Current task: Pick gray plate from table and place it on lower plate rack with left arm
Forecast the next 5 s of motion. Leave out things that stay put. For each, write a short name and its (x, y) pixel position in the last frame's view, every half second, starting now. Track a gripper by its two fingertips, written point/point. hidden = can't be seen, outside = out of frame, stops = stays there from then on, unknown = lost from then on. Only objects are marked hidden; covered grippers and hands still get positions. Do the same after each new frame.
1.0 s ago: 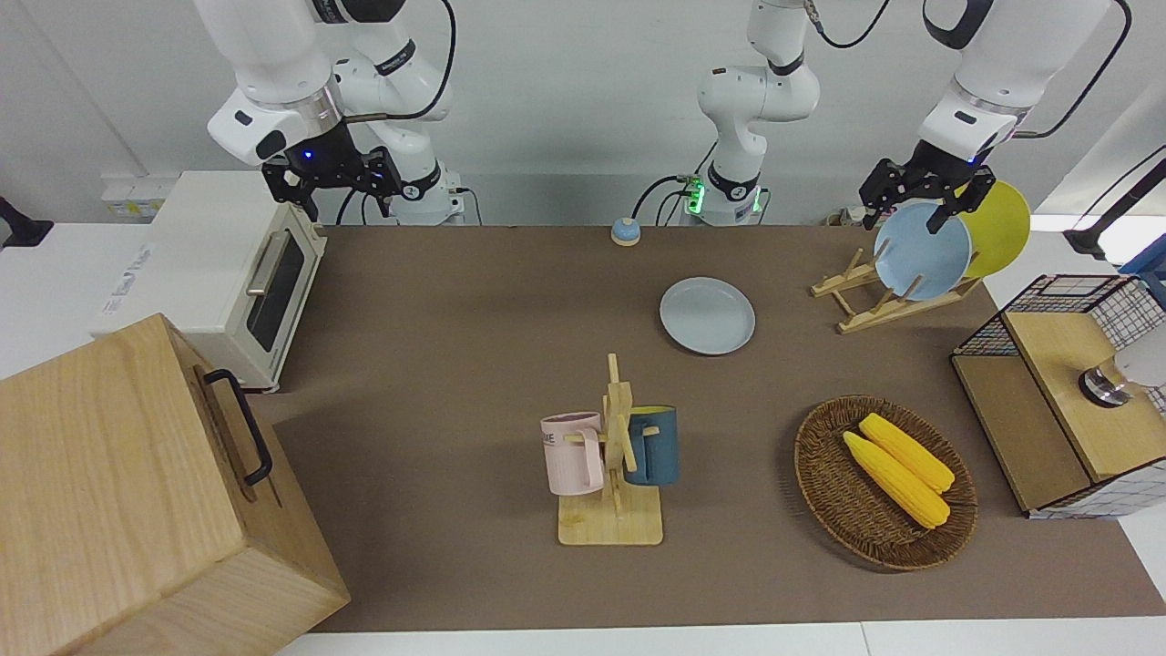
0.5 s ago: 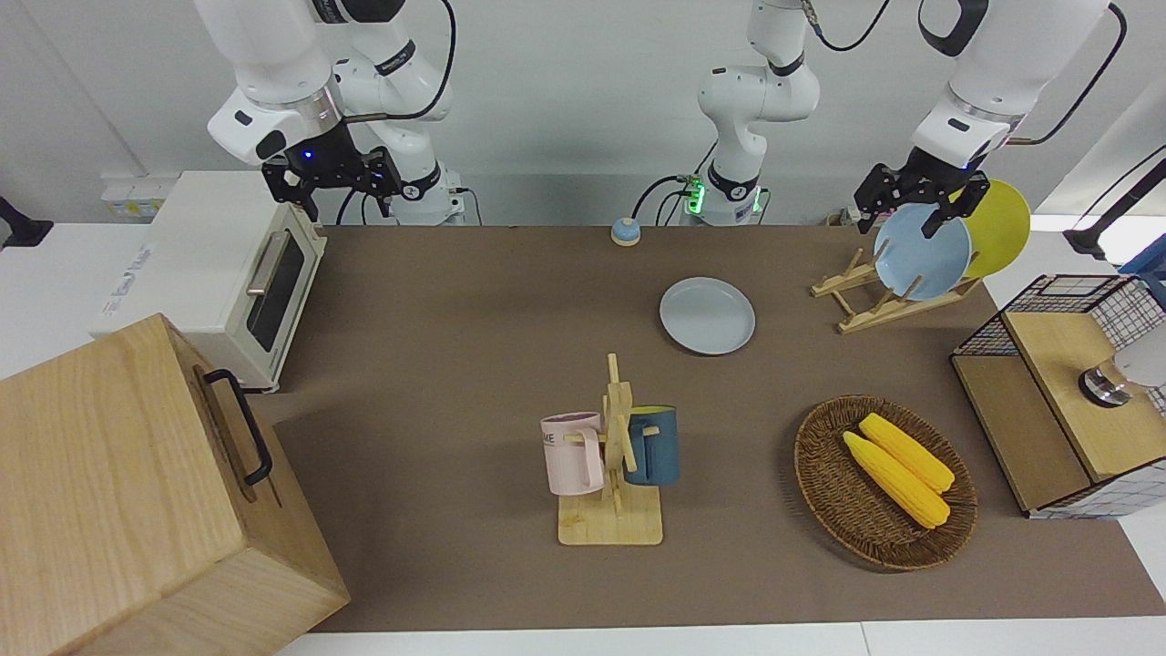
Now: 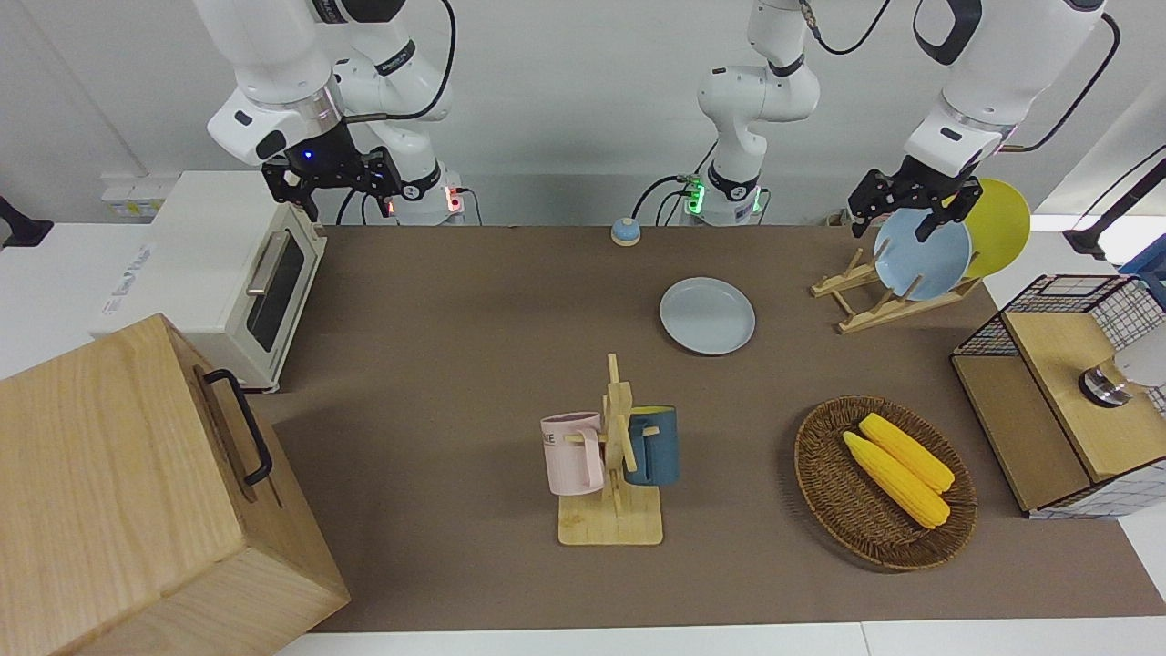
gray plate: (707, 315) (707, 315) (707, 315) (707, 315) (707, 315) (707, 315) (707, 315) (707, 315) (707, 319) (714, 322) (727, 293)
right gripper: (856, 237)/(920, 241) (827, 241)/(888, 244) (808, 241)/(867, 245) (801, 248)/(859, 251) (740, 299)/(787, 299) (735, 306)/(780, 306) (731, 315)/(774, 315) (741, 319)/(759, 320) (745, 319)/(751, 321) (757, 314)/(763, 316) (774, 286)/(779, 288)

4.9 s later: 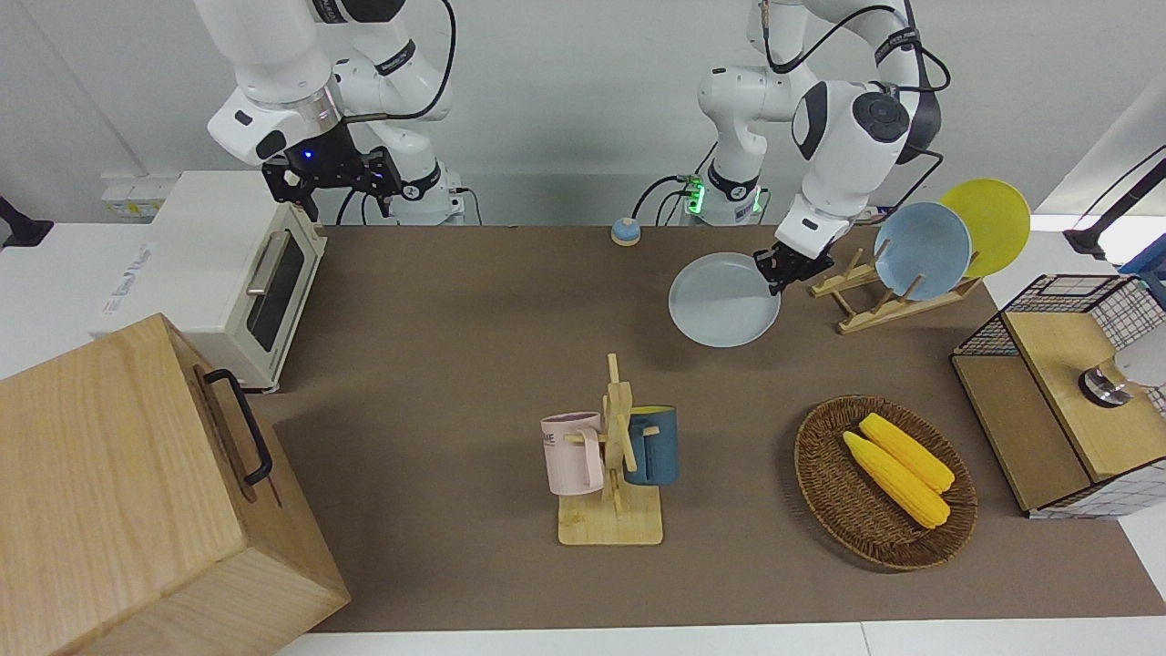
gray plate: (725, 299) (738, 278) (816, 259) (863, 251) (895, 245) (899, 248) (886, 262) (873, 275) stops
right gripper: (771, 292)/(776, 293) (787, 269)/(792, 271) (864, 239)/(871, 242) (907, 226)/(914, 230) (936, 217)/(944, 221) (935, 220)/(943, 223) (918, 235)/(925, 239) (906, 249)/(913, 253) (901, 254)/(910, 259) (890, 253)/(909, 258) (867, 242)/(913, 246)

